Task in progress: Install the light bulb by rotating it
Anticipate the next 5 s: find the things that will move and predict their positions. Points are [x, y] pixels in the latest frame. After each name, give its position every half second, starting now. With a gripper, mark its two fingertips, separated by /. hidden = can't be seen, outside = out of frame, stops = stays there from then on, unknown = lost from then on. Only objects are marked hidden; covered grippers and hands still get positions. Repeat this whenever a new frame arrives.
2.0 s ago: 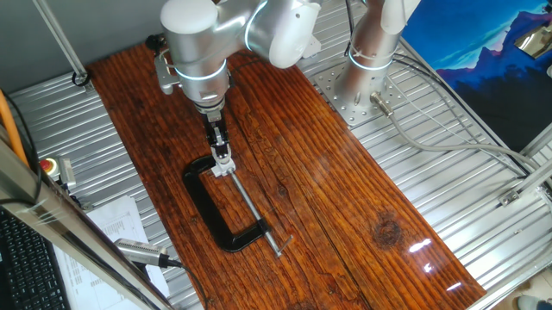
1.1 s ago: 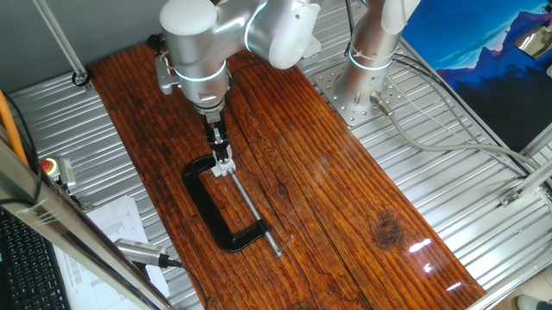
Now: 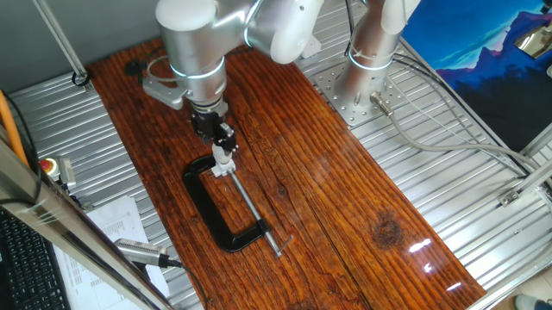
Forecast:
gripper: [226, 152]/[208, 141] [230, 149]/[208, 148] [230, 146]/[209, 154] [228, 142]/[211, 158] [228, 136]/[214, 160] [227, 134]/[216, 158] [225, 134]/[216, 158] [223, 139]/[216, 157] stops

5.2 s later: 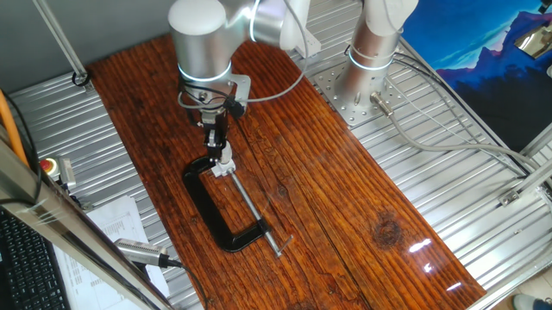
gripper: [221, 141]/[217, 159] [221, 143]/[218, 157] [222, 143]/[217, 157] [223, 144]/[216, 156] [224, 144]/[215, 155] [225, 144]/[213, 154] [226, 146]/[212, 153] [227, 147]/[211, 150] [228, 148]/[212, 148] stops

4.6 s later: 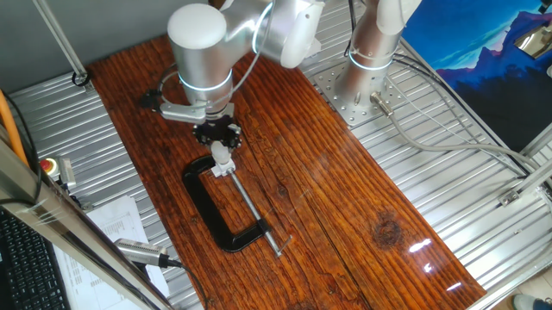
gripper: [228, 149]/[212, 147] [227, 150]/[212, 146] [226, 152]/[213, 144] [225, 153]/[215, 143] [224, 154]/[216, 142] [223, 154]/[217, 142] [222, 155]/[218, 142] [221, 155]/[219, 142] [222, 155]/[217, 142] [224, 156]/[214, 136] [231, 154]/[207, 131]

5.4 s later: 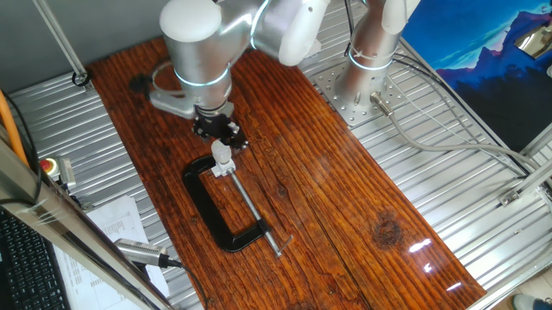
gripper: [235, 149]/[208, 140] [238, 144]/[209, 149] [237, 140]/[213, 157] [233, 136]/[218, 159] [229, 133]/[219, 155] [225, 138]/[218, 156] stops

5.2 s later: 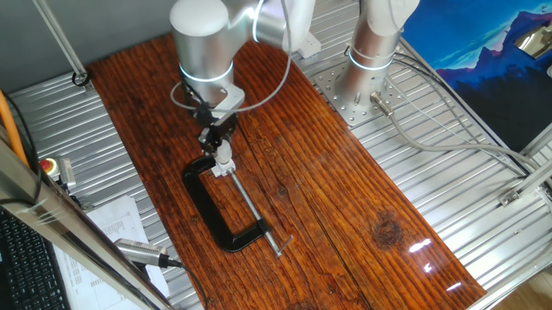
gripper: [225, 142]/[215, 153] [226, 143]/[213, 152] [227, 144]/[212, 151] [227, 145]/[211, 148] [227, 146]/[211, 146] [227, 147]/[211, 145] [226, 149]/[212, 143] [225, 150]/[213, 142] stops

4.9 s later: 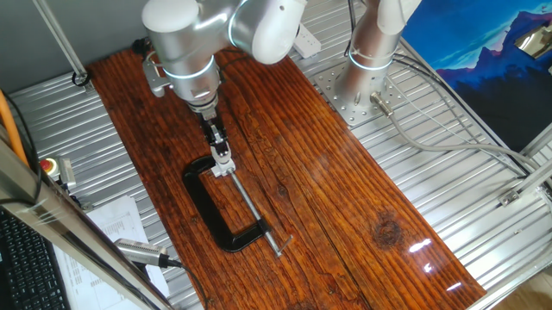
gripper: [222, 153]/[217, 141] [224, 153]/[214, 139] [232, 151]/[205, 132] [235, 143]/[205, 139] [240, 136]/[205, 144] [238, 136]/[214, 153] [238, 136]/[219, 158] [233, 132]/[218, 155] [227, 134]/[212, 157] stops

